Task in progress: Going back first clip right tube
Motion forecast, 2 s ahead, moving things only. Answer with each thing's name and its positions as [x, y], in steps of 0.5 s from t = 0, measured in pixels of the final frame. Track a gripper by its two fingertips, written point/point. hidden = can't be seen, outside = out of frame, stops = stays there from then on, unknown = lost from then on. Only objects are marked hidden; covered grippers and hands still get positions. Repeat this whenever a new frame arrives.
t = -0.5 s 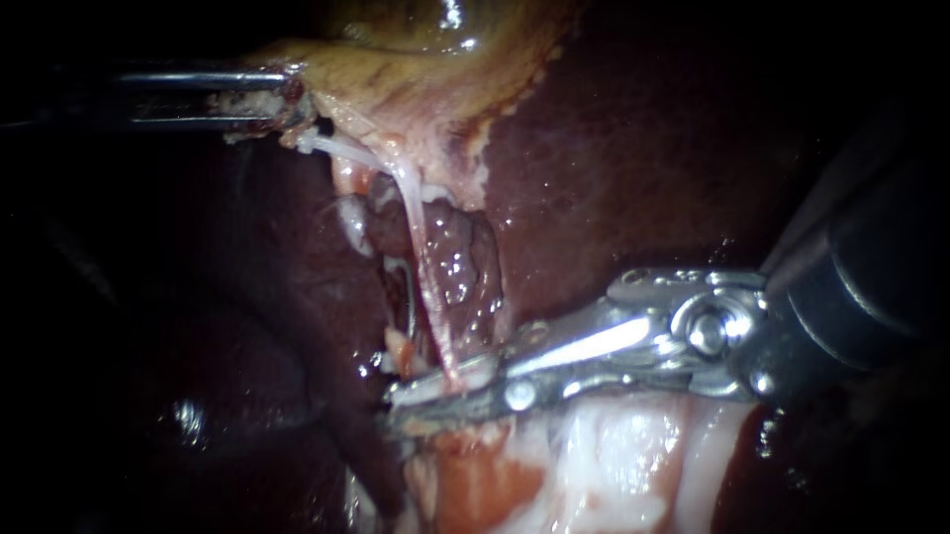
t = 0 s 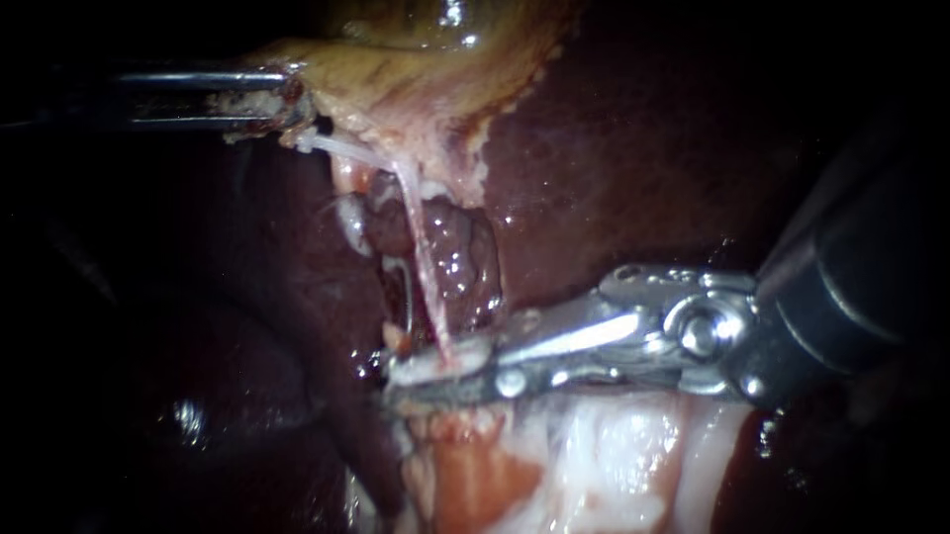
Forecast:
right gripper: [393, 366]/[387, 399] [404, 322]/[387, 395] [497, 279]/[491, 368] [570, 252]/[570, 349] [583, 251]/[585, 349]

